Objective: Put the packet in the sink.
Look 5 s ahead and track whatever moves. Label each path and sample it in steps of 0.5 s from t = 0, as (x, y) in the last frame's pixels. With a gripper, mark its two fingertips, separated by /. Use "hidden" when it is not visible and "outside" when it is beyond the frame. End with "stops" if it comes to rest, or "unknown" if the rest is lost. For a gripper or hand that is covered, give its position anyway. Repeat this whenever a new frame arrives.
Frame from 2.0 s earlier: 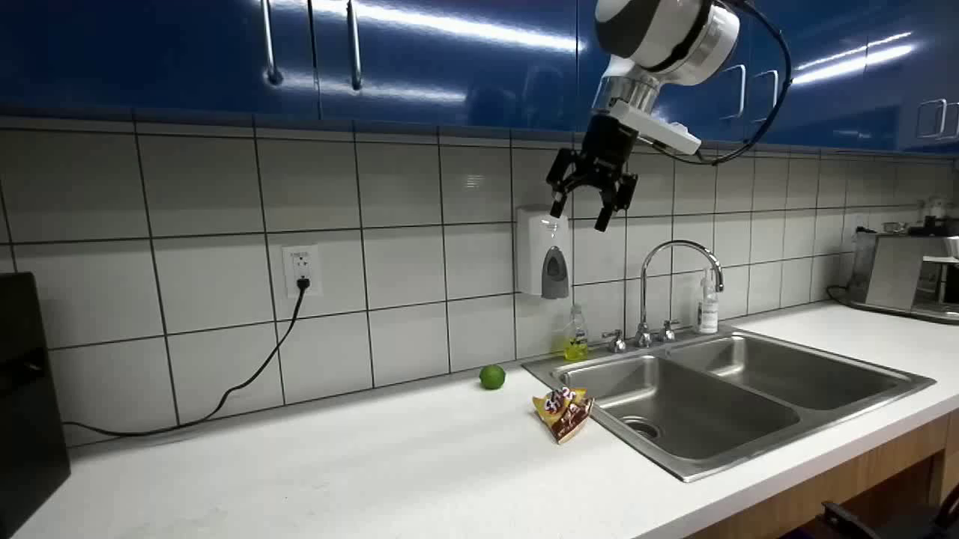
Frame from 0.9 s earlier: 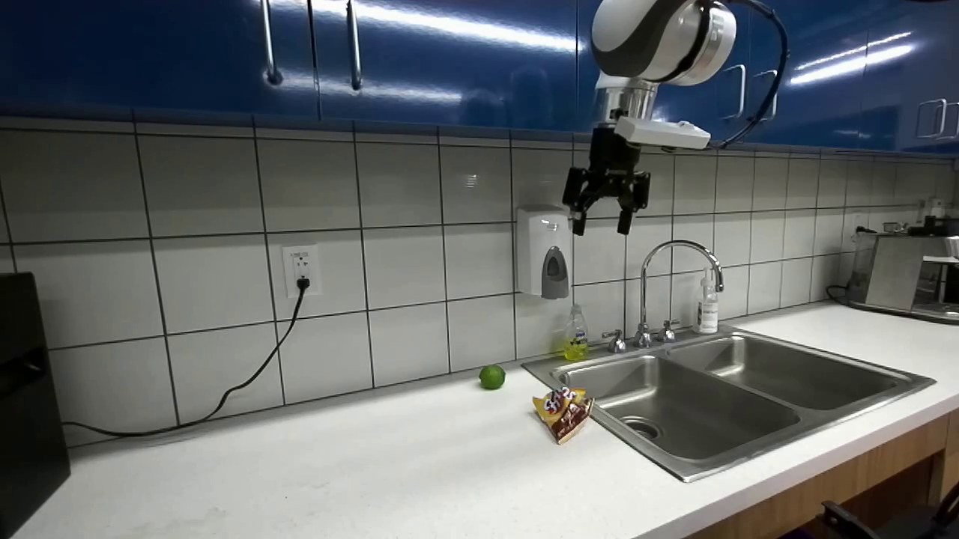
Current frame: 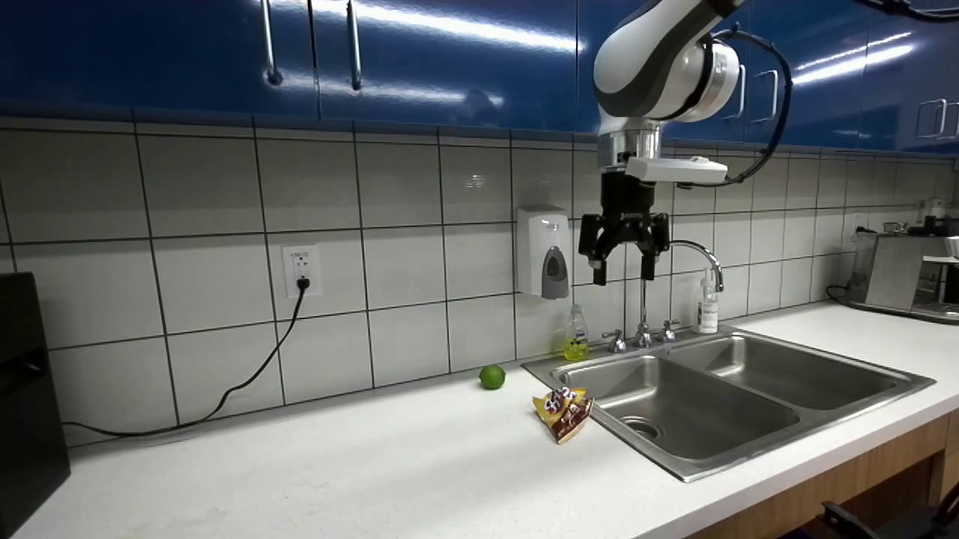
gripper: (644, 279)/(603, 284) (647, 312)/(605, 320) (617, 344)/(578, 355) (594, 362)/(556, 373) (579, 368)/(543, 378) (581, 379)/(545, 390) (581, 383)/(547, 393) (582, 388)/(548, 398) (584, 391)/(550, 401) (579, 398)/(556, 405) (570, 407)/(567, 408)

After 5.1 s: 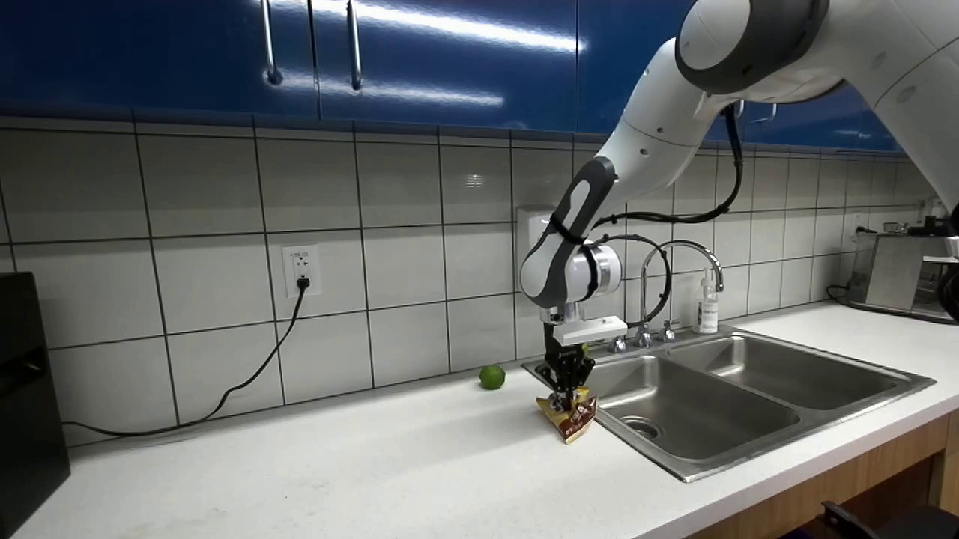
yellow and brown snack packet: (568, 415) (567, 415) (560, 412) (554, 400) (554, 386) (572, 377) (607, 370) (638, 373) (660, 394) (673, 418) (679, 434)
gripper: (569, 407)/(568, 408) (569, 408)/(568, 408) (561, 404)/(561, 404) (554, 392)/(554, 392) (555, 378)/(555, 378) (572, 371)/(572, 371) (607, 363)/(607, 363) (637, 362)/(637, 362) (656, 386)/(656, 386) (670, 413)/(670, 413) (675, 428)/(675, 428)

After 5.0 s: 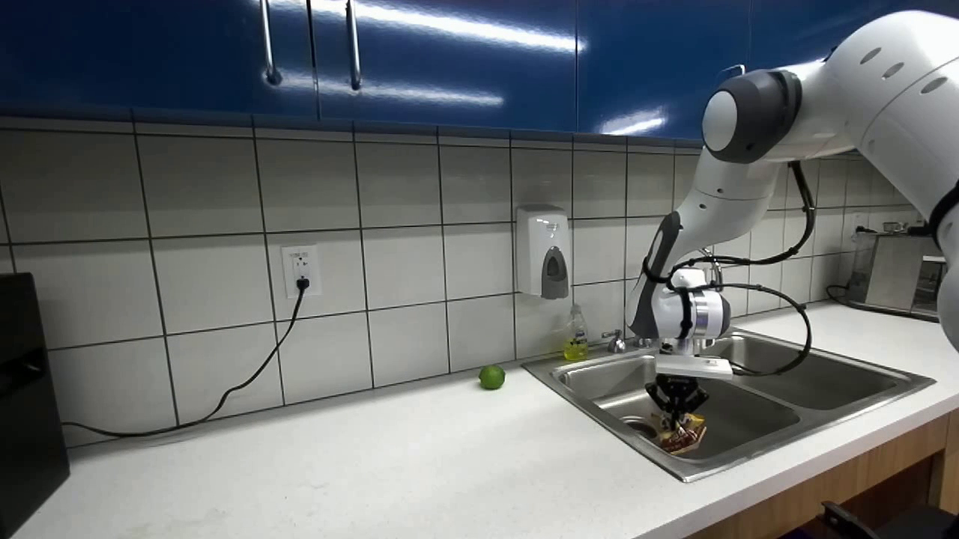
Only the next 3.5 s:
gripper: (675, 428)/(675, 428) (678, 437)/(677, 437) (686, 433)/(663, 431) (680, 404)/(640, 401) (660, 391)/(623, 390) (659, 380)/(623, 382) (670, 377)/(634, 379) (676, 375)/(641, 376)

